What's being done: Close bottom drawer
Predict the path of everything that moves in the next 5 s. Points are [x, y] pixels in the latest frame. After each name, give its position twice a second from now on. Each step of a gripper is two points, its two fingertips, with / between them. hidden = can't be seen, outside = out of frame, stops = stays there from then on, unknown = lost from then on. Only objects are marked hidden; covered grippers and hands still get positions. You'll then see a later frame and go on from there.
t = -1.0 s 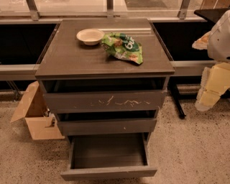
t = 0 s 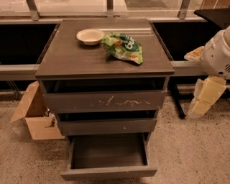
robot gripper with yellow fingers: [185, 57]/[191, 116] [176, 65]/[184, 123] [152, 86]/[165, 139] [138, 99]/[153, 149] [133, 105]/[149, 154] [133, 110]/[149, 158] [131, 123]/[149, 168] [127, 141]/[144, 181] [123, 153]/[139, 183] [121, 154]/[138, 183] [118, 159]/[135, 183]

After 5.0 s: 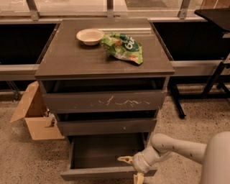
gray wooden drawer: [109, 157] [109, 157] [109, 157] [109, 157] [109, 154] [109, 152] [109, 150] [108, 146] [108, 140] [108, 139] [108, 137]
robot gripper with yellow fingers: [118, 159]/[135, 183] [118, 167]/[130, 183] [118, 176]/[124, 183] [119, 181]/[120, 183] [119, 179]/[121, 181] [120, 175]/[122, 180] [121, 168]/[123, 180] [124, 158]/[128, 182] [125, 148]/[128, 178] [124, 145]/[127, 172] [123, 142]/[127, 166]

